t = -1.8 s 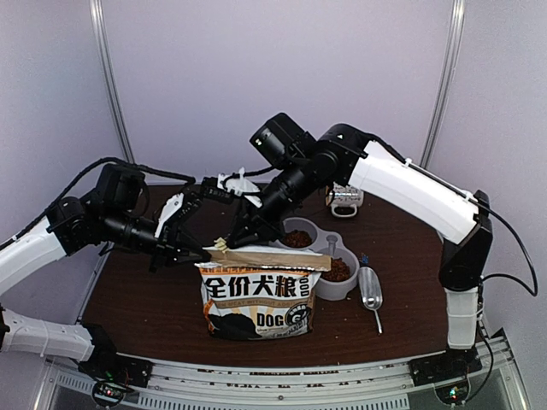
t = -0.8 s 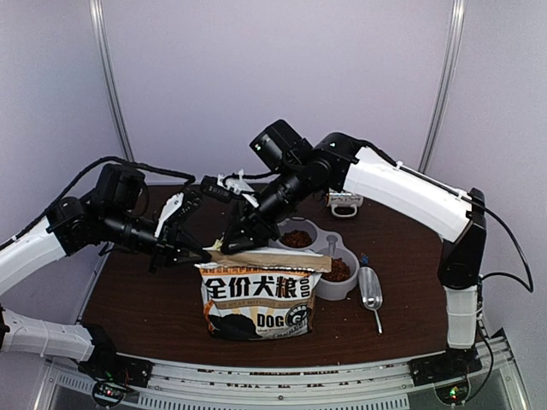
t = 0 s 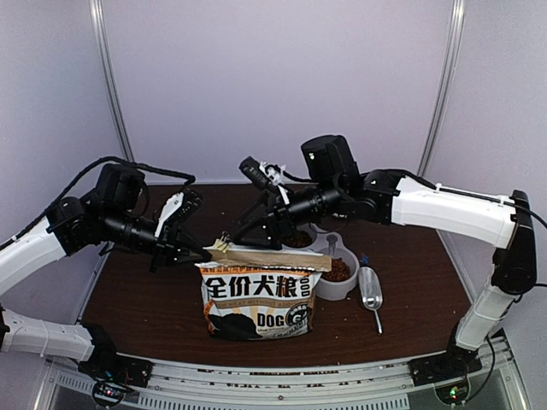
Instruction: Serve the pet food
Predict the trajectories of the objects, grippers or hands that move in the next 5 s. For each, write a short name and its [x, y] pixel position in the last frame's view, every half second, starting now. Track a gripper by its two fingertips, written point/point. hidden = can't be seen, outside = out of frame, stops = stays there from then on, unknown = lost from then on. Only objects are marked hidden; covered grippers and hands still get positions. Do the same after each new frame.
robot's right gripper: [234, 241]/[238, 223] [224, 249]/[227, 235] [222, 242]/[222, 236] [222, 241]/[222, 237] [216, 245]/[217, 240] [213, 244]/[215, 239] [212, 247]/[215, 242] [226, 251]/[239, 231] [265, 235]/[275, 213] [252, 243]/[261, 223] [226, 257]/[231, 245]

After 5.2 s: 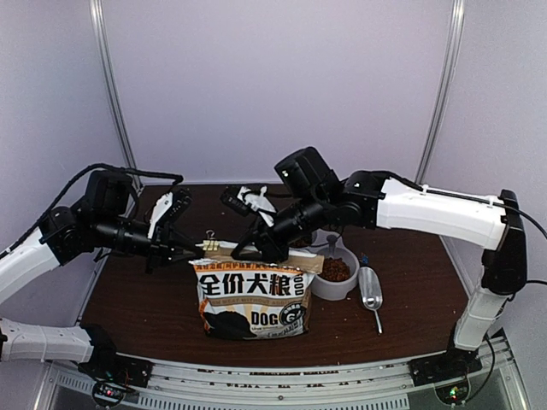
dog food bag: [255, 290] [247, 287] [234, 280] [231, 278] [229, 277] stops
yellow binder clip: [211, 243] [203, 239] [189, 232] [189, 226] [189, 220] [189, 215] stops
metal scoop: [371, 293] [371, 293] [371, 293] [371, 293] [371, 293] [371, 294] [374, 301] [376, 306] stops
robot's left gripper: [202, 251]/[202, 251] [191, 242]/[192, 243] [180, 237]/[181, 238] [183, 218]/[184, 219] [155, 164]/[174, 176] [128, 173]/[153, 177] [130, 185]/[156, 190] [130, 184]/[156, 190] [127, 186]/[153, 192] stops
robot's right gripper: [236, 255]/[238, 249] [264, 249]/[265, 244] [266, 249]/[266, 249] [246, 255]/[249, 253] [322, 217]/[341, 210] [372, 271]/[386, 270] [370, 286]/[372, 286] [374, 295]/[387, 296] [370, 247]/[384, 247] [363, 248]/[371, 248] [359, 252]/[368, 251]

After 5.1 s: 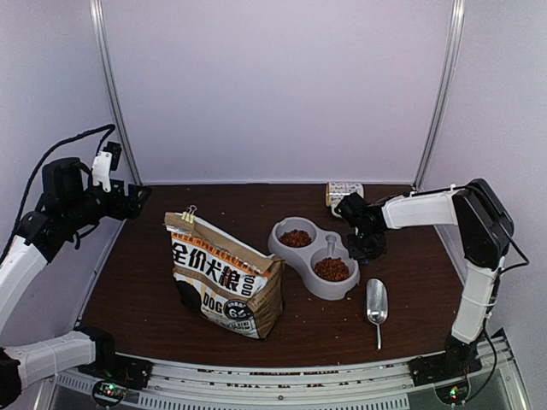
blue binder clip: [364, 259] [365, 256] [374, 229] [329, 221] [290, 223] [277, 229] [276, 235] stops
robot's left gripper: [124, 184]/[150, 190] [123, 184]/[150, 190] [130, 173]/[151, 181] [209, 174]/[219, 201] [264, 211]/[265, 241] [278, 226]/[275, 248] [280, 235]/[277, 248] [278, 245]/[277, 248] stops
robot's right gripper: [362, 254]/[367, 254] [368, 252]/[368, 252] [383, 220]/[384, 220] [336, 208]/[336, 208] [288, 214]/[288, 214] [277, 227]/[277, 227] [277, 228]/[277, 228] [277, 230]/[277, 230] [285, 223]/[283, 214] [291, 237]/[289, 221] [285, 247]/[285, 229]

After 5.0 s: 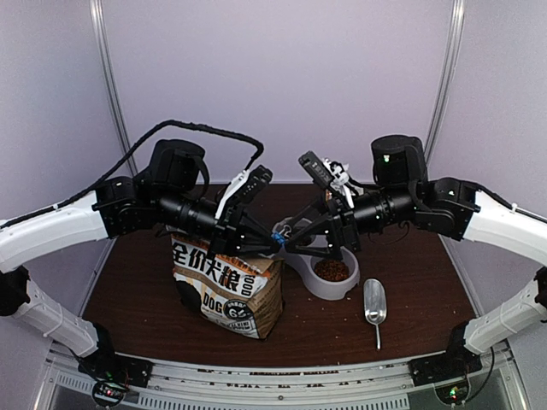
blue binder clip: [279, 237] [279, 237] [279, 237] [278, 230] [277, 222] [255, 221] [223, 225] [212, 226] [210, 227] [216, 230] [228, 231]
robot's left gripper: [279, 246]/[279, 248] [279, 246]/[279, 248] [279, 245]/[279, 247] [278, 245]/[278, 250] [255, 213]/[258, 244] [168, 184]/[186, 203] [167, 214]/[178, 220] [174, 217]/[180, 221] [177, 218]/[178, 219] stops
robot's right gripper: [286, 247]/[285, 229] [283, 244]/[283, 236] [283, 243]/[284, 233] [283, 239]/[283, 234] [285, 230]/[287, 226] [256, 221]/[259, 219] [223, 221]/[227, 220] [212, 219]/[216, 218] [211, 224]/[214, 222] [219, 227]/[222, 226] [237, 239]/[240, 238]

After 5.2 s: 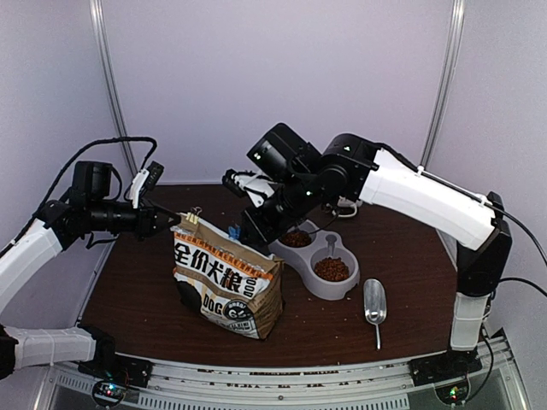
blue binder clip: [234, 231] [250, 233] [268, 234] [268, 243] [268, 248] [269, 247] [270, 240] [263, 219] [261, 215] [260, 212] [258, 209]
robot's left gripper: [178, 219]/[179, 219] [156, 200]/[172, 215] [232, 192]/[231, 225] [267, 231]/[261, 251] [269, 242]/[266, 248] [270, 249]/[270, 249] [265, 236]/[265, 237] [257, 215]/[257, 216] [253, 208]/[253, 209] stops
robot's right gripper: [243, 241]/[245, 240] [261, 234]/[263, 233] [283, 241]/[283, 240] [282, 248]/[282, 247] [281, 253]/[281, 253] [283, 262]/[285, 251] [288, 257]/[293, 235] [266, 220]/[273, 210] [258, 217]/[261, 213] [258, 210]/[261, 206] [259, 205]/[261, 203]

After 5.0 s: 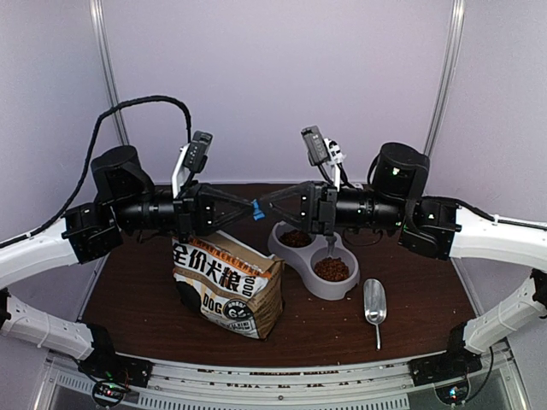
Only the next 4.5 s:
blue binder clip: [258, 209] [256, 208] [227, 222] [211, 224] [206, 222] [206, 223] [215, 230] [228, 239] [239, 246] [245, 249]
robot's left gripper: [252, 207]/[252, 207] [205, 186]/[217, 197] [158, 204]/[176, 208] [165, 215]/[173, 217] [168, 217]/[172, 218] [171, 217]/[171, 218] stops
robot's right gripper: [260, 204]/[261, 203] [261, 197]/[264, 195] [226, 212]/[231, 210] [210, 217]/[214, 215] [203, 214]/[207, 212] [205, 217]/[209, 215] [213, 226]/[217, 224] [227, 234]/[231, 231] [238, 242]/[242, 239] [246, 247]/[249, 244]

